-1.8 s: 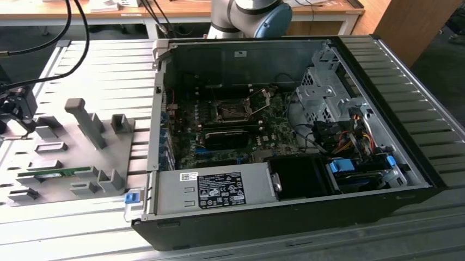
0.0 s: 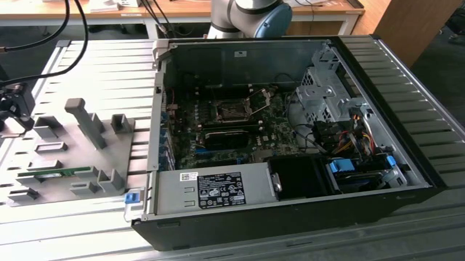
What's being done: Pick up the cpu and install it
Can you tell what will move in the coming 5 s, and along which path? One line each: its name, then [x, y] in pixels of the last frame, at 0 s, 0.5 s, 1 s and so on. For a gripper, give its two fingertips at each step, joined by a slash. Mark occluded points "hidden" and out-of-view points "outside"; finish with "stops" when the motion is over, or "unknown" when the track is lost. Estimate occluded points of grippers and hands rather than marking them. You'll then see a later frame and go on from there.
square silver CPU: [11, 128] [10, 128] [9, 127] [8, 127] [8, 126] [7, 125] [6, 124] [5, 123] stops
gripper: [34, 140]/[8, 142] [33, 140]/[7, 142] [33, 139]/[7, 141] [32, 139]/[6, 141] [31, 138]/[5, 140] [30, 137]/[4, 139] [29, 136]/[3, 138] [29, 135]/[2, 137] stops

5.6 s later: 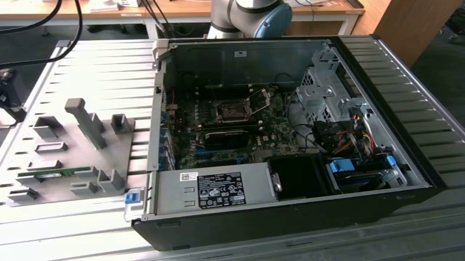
gripper: [25, 132]/outside [23, 131]/outside [22, 129]/outside [21, 128]/outside [19, 126]/outside [17, 124]/outside [15, 122]/outside [13, 121]/outside [11, 119]/outside [10, 118]/outside [8, 116]/outside

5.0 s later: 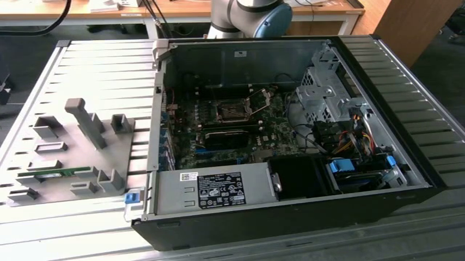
square silver CPU: hidden hidden hidden hidden hidden hidden hidden hidden [9, 83] [14, 82] [20, 82]
gripper: [8, 116]/outside [7, 115]/outside [4, 112]/outside outside outside [1, 100]/outside [11, 99]/outside [23, 98]/outside [33, 97]/[2, 98] [37, 96]/[6, 98] [41, 96]/[11, 98]

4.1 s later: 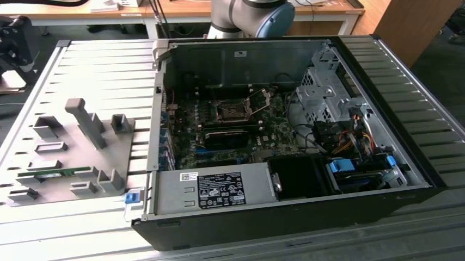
square silver CPU: [9, 83] [15, 82] [21, 82] [26, 82] [32, 82] [36, 82] [40, 82] [44, 81] [48, 81] [53, 81] [58, 81]
gripper: [34, 97]/[3, 98] [38, 96]/[7, 98] [42, 96]/[12, 98] [48, 95]/[18, 97] [55, 95]/[25, 96] [59, 94]/[29, 96] [62, 94]/[33, 96] [66, 94]/[36, 95] [69, 93]/[39, 95] [73, 93]/[43, 94] [77, 92]/[48, 94]

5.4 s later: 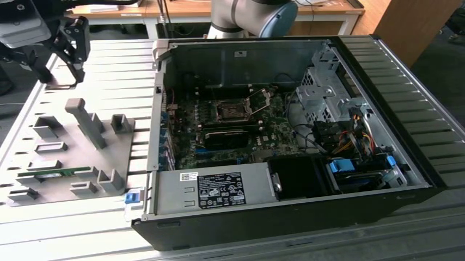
square silver CPU: [61, 80] [66, 80] [71, 80] [76, 80] [80, 80] [85, 79] [90, 79] [94, 79] [99, 78] [104, 78] [108, 78]
gripper: [81, 92]/[52, 93] [86, 91]/[57, 93] [90, 91]/[61, 92] [95, 90]/[66, 92] [99, 90]/[70, 91] [103, 89]/[75, 91] [108, 89]/[80, 90] [113, 88]/[85, 90] [117, 88]/[89, 89] [121, 87]/[93, 89] [126, 87]/[98, 88]

